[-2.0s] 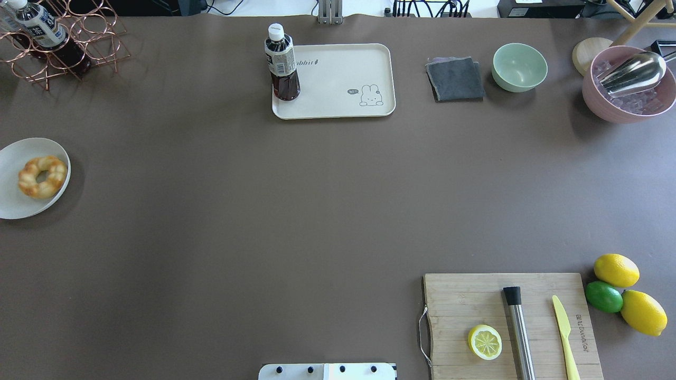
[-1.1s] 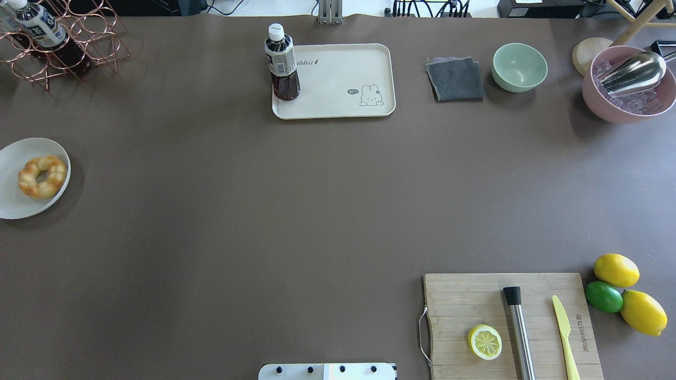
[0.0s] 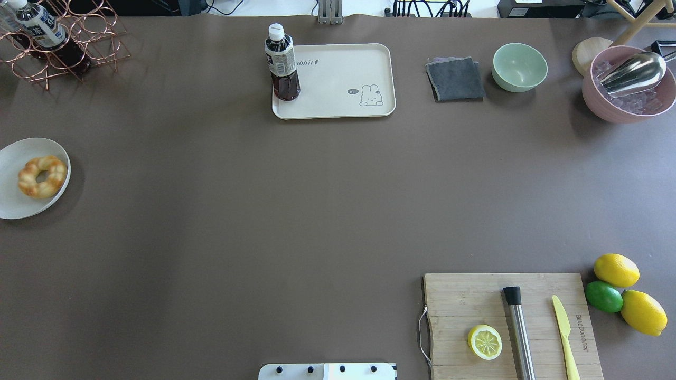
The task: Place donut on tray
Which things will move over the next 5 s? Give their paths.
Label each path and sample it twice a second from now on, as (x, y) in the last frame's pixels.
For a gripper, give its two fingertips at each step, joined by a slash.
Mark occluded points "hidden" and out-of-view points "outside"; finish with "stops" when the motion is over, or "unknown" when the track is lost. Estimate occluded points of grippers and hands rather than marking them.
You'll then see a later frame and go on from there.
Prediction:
white round plate: (24, 178) (24, 178) (24, 178) (24, 178) (24, 178) (24, 178) (30, 177) (58, 171) (99, 153) (178, 155) (269, 162)
golden twisted donut: (42, 177) (42, 177) (42, 177) (42, 177) (42, 177) (42, 177) (48, 176) (76, 170) (118, 151) (194, 148) (280, 151)
robot's left gripper: outside outside outside outside outside outside/(5, 176) outside/(6, 176) (20, 169)/(23, 169) (54, 155)/(55, 155) (129, 155)/(131, 155) (239, 170)/(241, 169)
robot's right gripper: outside outside outside outside outside outside outside outside outside (665, 157)/outside (576, 155)/(610, 159)

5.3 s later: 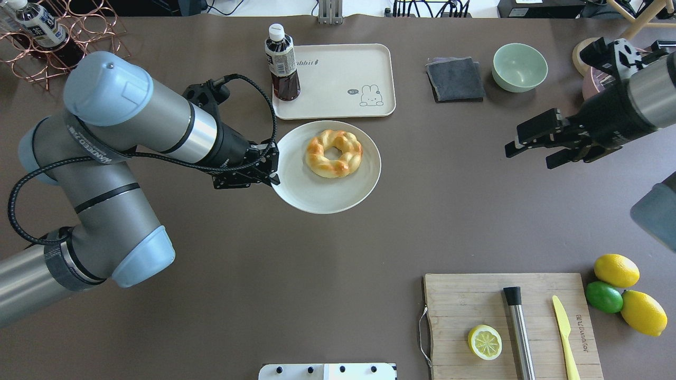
white round plate: (325, 167) (353, 177) (359, 174) (362, 172) (360, 180) (356, 194) (364, 181) (369, 131) (366, 105) (362, 84) (357, 67)
golden twisted donut: (334, 153) (360, 162) (366, 159) (369, 158) (365, 166) (357, 181) (365, 171) (372, 125) (370, 101) (366, 82) (362, 66)
robot's left gripper: (276, 182)/(278, 181) (303, 191)/(305, 190) (309, 188)/(311, 187) (309, 185)/(311, 184) (310, 185)/(312, 184) (295, 188)/(320, 175) (249, 176)/(289, 153) (199, 157)/(239, 132) (160, 158)/(200, 136) (146, 148)/(186, 125) (124, 147)/(164, 125)
robot's right gripper: (508, 154)/(545, 164) (426, 176)/(467, 189) (397, 195)/(438, 207) (400, 199)/(433, 209) (409, 204)/(414, 205) (411, 207)/(413, 207) (416, 199)/(417, 199) (416, 154)/(417, 155) (396, 118)/(397, 118) (388, 102)/(389, 103) (372, 99)/(373, 100)

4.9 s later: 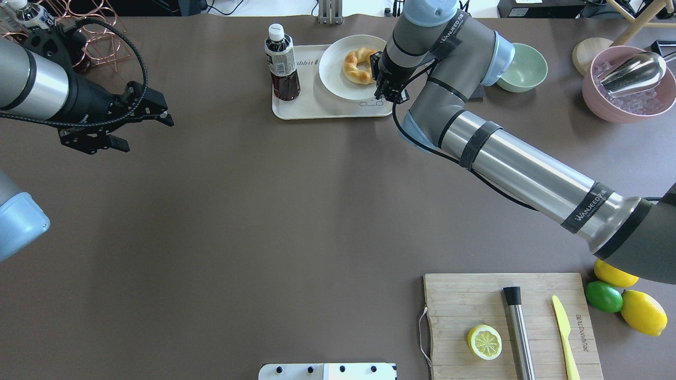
robot's left gripper: (130, 146)/(170, 123) (95, 148)/(137, 128) (77, 147)/(120, 128) (28, 145)/(73, 137) outside outside outside outside outside outside outside
robot's right gripper: (376, 98)/(377, 99) (364, 101)/(364, 102) (351, 89)/(359, 109) (357, 80)/(380, 111) (467, 101)/(501, 124) (652, 132)/outside outside outside outside outside outside

